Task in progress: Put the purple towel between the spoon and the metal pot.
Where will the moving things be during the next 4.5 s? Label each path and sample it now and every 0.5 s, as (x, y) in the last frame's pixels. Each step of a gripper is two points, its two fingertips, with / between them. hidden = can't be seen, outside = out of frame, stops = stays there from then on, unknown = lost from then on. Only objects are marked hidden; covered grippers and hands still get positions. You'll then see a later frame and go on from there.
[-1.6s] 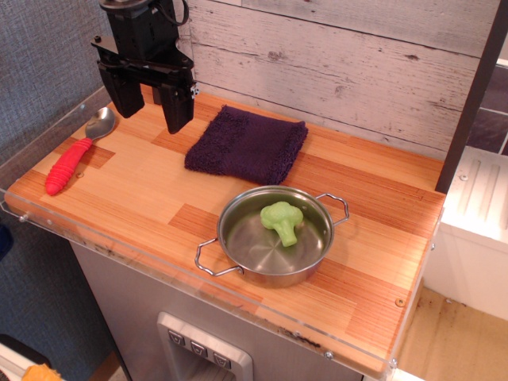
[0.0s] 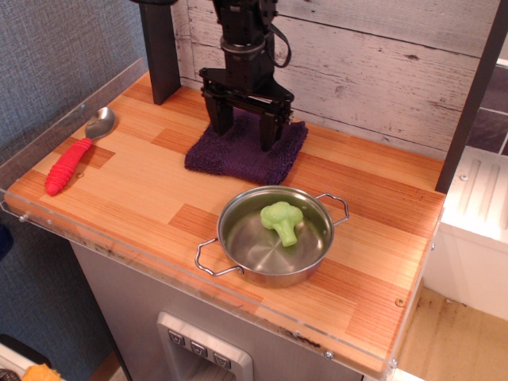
purple towel: (247, 145) (248, 143) (230, 147) (181, 167) (136, 193) (124, 203) (128, 202) stops
robot gripper: (221, 132)/(268, 148) (226, 139)/(268, 158) (208, 141)/(249, 160) (158, 160)/(198, 180) (112, 185)/(152, 209) (101, 195)/(139, 220) (90, 177)/(130, 202) (60, 141)/(104, 166) (47, 125)/(89, 147) (37, 113)/(78, 132)

